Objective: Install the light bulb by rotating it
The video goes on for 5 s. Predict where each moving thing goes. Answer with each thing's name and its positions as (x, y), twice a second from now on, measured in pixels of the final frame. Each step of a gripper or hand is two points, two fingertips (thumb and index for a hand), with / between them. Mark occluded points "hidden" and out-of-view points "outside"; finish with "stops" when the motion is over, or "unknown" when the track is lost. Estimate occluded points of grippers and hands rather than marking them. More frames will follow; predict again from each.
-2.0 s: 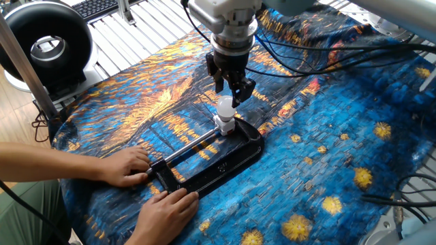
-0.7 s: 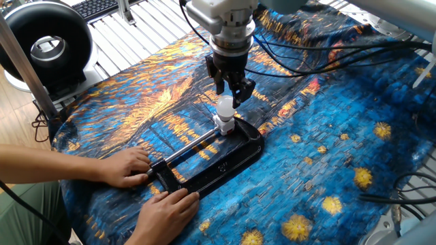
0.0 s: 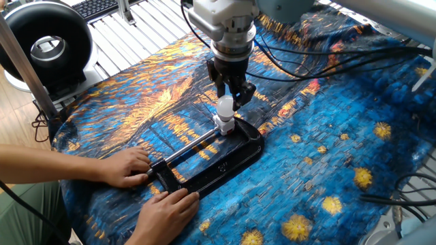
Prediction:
gripper: (236, 110)/(222, 98) (234, 112)/(221, 100) (232, 112)/(222, 102) (228, 106)/(227, 105) (226, 108)/(226, 108) (228, 104)/(228, 104) (224, 108)/(224, 107) (222, 113)/(226, 110) (224, 119)/(237, 108) (228, 116)/(239, 102) (233, 110)/(236, 94)

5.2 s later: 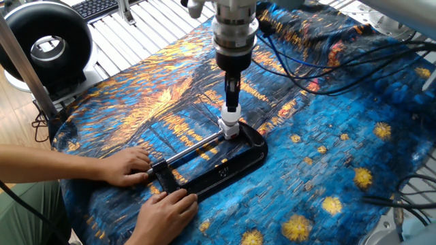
gripper: (230, 111)/(231, 95) (229, 111)/(222, 93) (234, 113)/(223, 95) (237, 116)/(224, 98) (235, 117)/(223, 101) (233, 116)/(223, 103) (232, 115)/(224, 104) (230, 115)/(224, 106) (231, 116)/(227, 108) (230, 116)/(229, 108) (231, 113)/(231, 106)

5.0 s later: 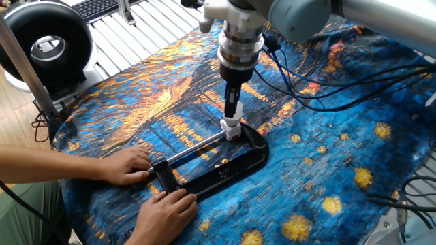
gripper: (230, 112)/(231, 106) (225, 113)/(229, 107) (222, 117)/(232, 106) (233, 116)/(244, 102) (232, 112)/(239, 98) (227, 115)/(226, 97) (232, 115)/(222, 96) (236, 116)/(223, 98) (236, 118)/(222, 101) (238, 118)/(224, 103) (238, 118)/(226, 104)

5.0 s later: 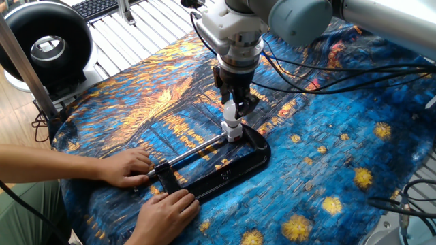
hand on the right: (168, 193)/(187, 191) (168, 193)/(187, 191) (168, 193)/(187, 191) (168, 193)/(187, 191) (167, 193)/(187, 191) (167, 193)/(187, 191) (166, 193)/(186, 190) (166, 193)/(187, 190) (168, 193)/(188, 190) (171, 192)/(190, 191) (184, 169)/(201, 173)
gripper: (238, 118)/(226, 104) (240, 117)/(228, 104) (239, 114)/(232, 106) (237, 114)/(234, 108) (235, 116)/(234, 111) (237, 115)/(237, 112) (231, 112)/(234, 108) (234, 116)/(244, 105) (233, 115)/(244, 100) (235, 112)/(240, 95) (237, 112)/(232, 94)

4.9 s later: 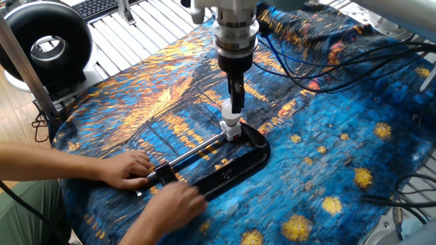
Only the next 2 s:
hand on the right: (176, 184)/(193, 186) (210, 121)/(228, 131) (219, 113)/(241, 114) (221, 108)/(244, 106) (209, 125)/(228, 127)
gripper: (236, 112)/(233, 94) (240, 106)/(232, 89) (242, 92)/(244, 77) (236, 78)/(244, 68) (235, 66)/(243, 60)

